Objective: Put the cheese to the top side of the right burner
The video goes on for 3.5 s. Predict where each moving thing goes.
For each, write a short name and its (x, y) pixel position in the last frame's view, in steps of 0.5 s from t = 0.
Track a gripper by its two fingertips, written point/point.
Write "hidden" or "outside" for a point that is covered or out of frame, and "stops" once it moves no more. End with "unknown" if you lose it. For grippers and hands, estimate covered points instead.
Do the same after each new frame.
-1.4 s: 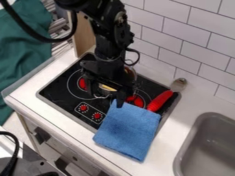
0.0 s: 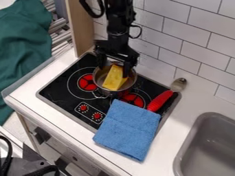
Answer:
yellow cheese wedge: (115, 78) (115, 78) (115, 78) (121, 73) (134, 71) (147, 79) (149, 87) (150, 87)
black robot gripper: (101, 69)/(125, 78) (100, 77)/(126, 85) (101, 83)/(125, 89) (109, 78)/(130, 85) (122, 74)/(143, 84) (135, 82)/(156, 92) (135, 87)/(159, 96) (133, 80)/(157, 90)

